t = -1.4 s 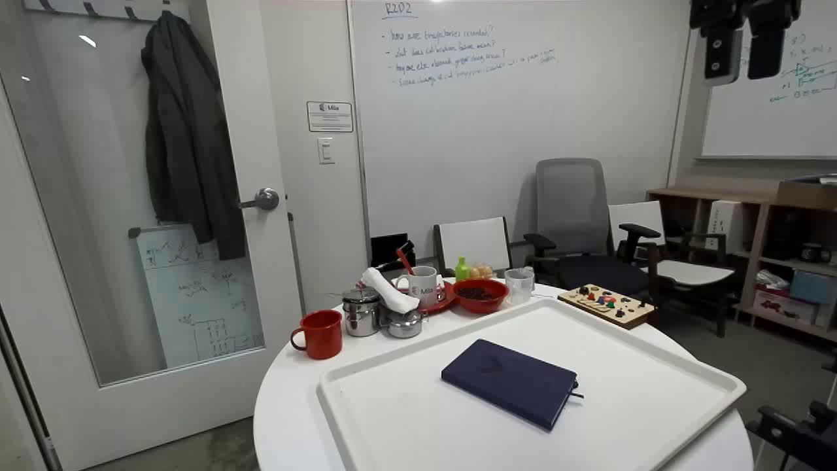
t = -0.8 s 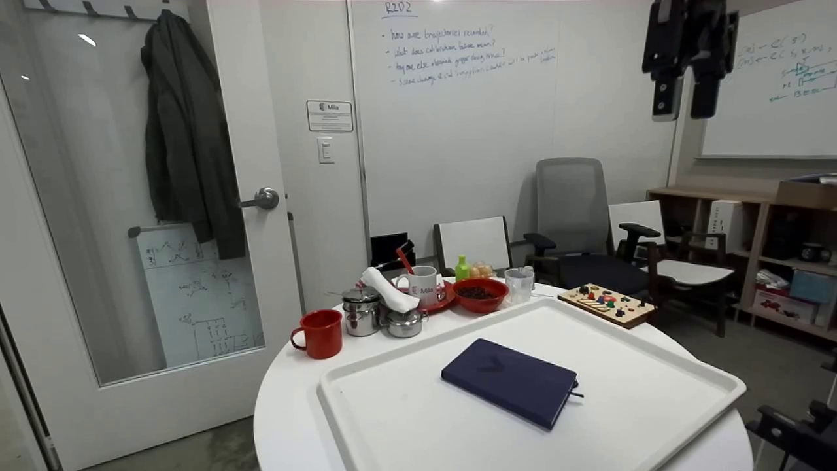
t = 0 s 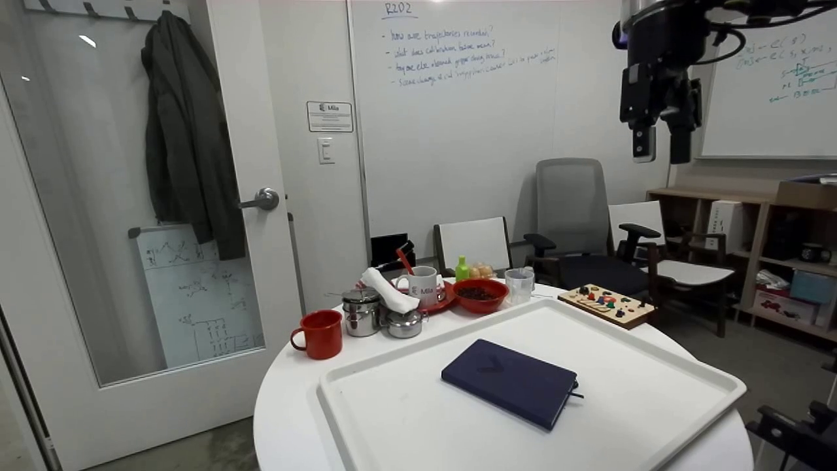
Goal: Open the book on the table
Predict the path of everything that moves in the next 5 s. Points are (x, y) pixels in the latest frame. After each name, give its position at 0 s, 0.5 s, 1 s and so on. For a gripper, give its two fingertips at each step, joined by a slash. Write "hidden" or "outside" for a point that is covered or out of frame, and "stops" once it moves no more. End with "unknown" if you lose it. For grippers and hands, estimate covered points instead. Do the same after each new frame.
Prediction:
gripper: (679, 166)/(645, 165) (640, 197)/(615, 198) (574, 218)/(553, 221) (553, 242)/(530, 238) (564, 258)/(542, 252) (558, 295)/(541, 282) (538, 313)/(514, 301) (530, 330)/(503, 320) (522, 342)/(495, 329) stops

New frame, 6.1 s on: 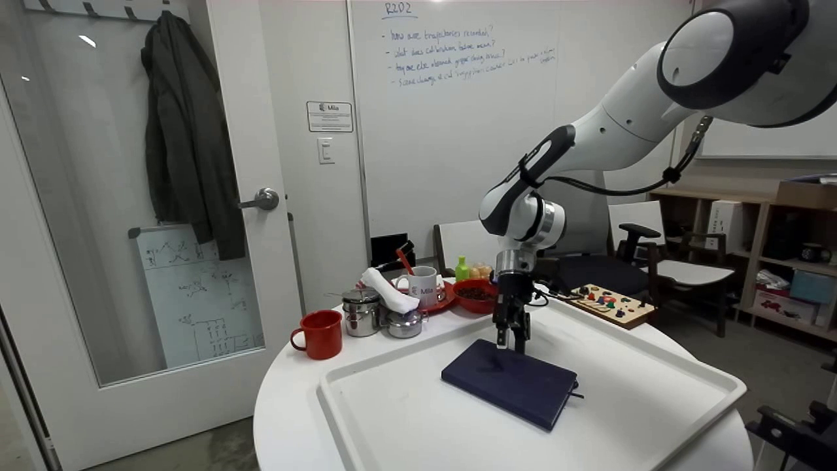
gripper: (519, 360)/(503, 351) (519, 359)/(503, 351) (519, 359)/(502, 350) (517, 357)/(501, 349) (516, 355)/(499, 347) (512, 351)/(497, 342) (509, 347)/(496, 337) (508, 342)/(498, 330) (506, 335)/(498, 322) (502, 326)/(497, 316) (497, 327)/(497, 322)

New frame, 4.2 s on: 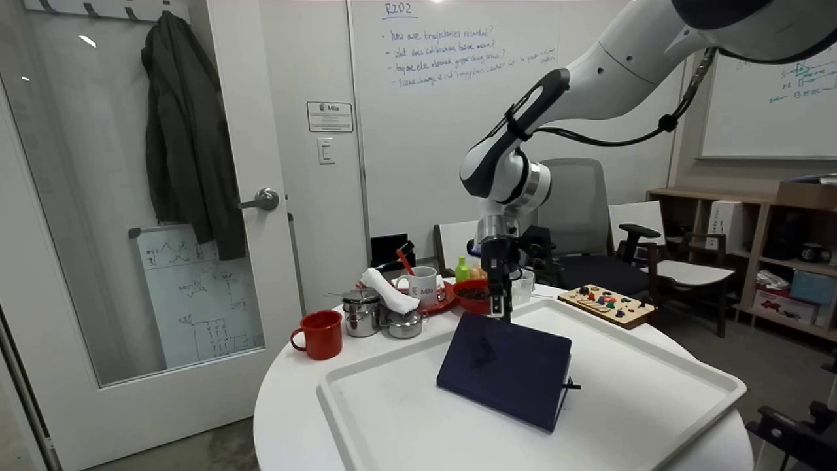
dark blue notebook: (506, 372) (505, 368) (503, 369) (502, 371) (501, 374) (499, 377) (498, 380) (497, 383) (496, 386) (495, 388) (493, 394)
gripper: (505, 332)/(498, 320) (500, 323)/(497, 314) (496, 332)/(498, 329) (500, 339)/(512, 341) (511, 352)/(526, 355) (510, 359)/(520, 362) (510, 369)/(517, 371) (518, 383)/(521, 382) (515, 388)/(516, 385) (512, 393)/(512, 389) (506, 404)/(505, 401)

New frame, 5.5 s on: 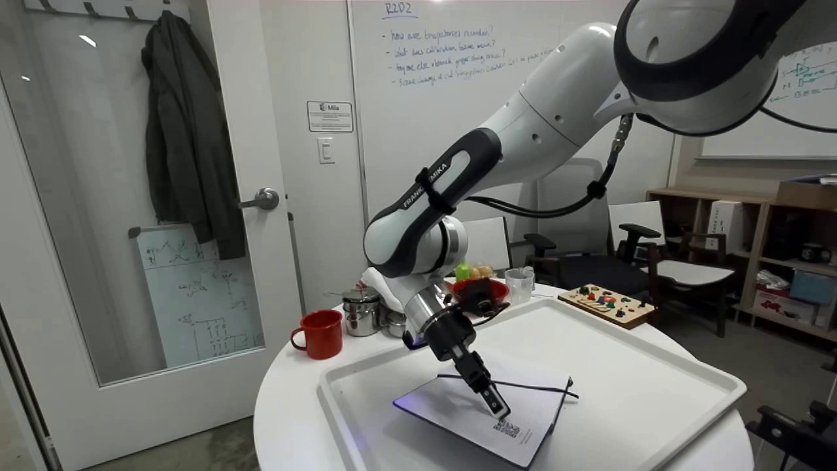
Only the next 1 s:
gripper: (508, 417)/(504, 417) (506, 425)/(501, 429) (504, 422)/(497, 435)

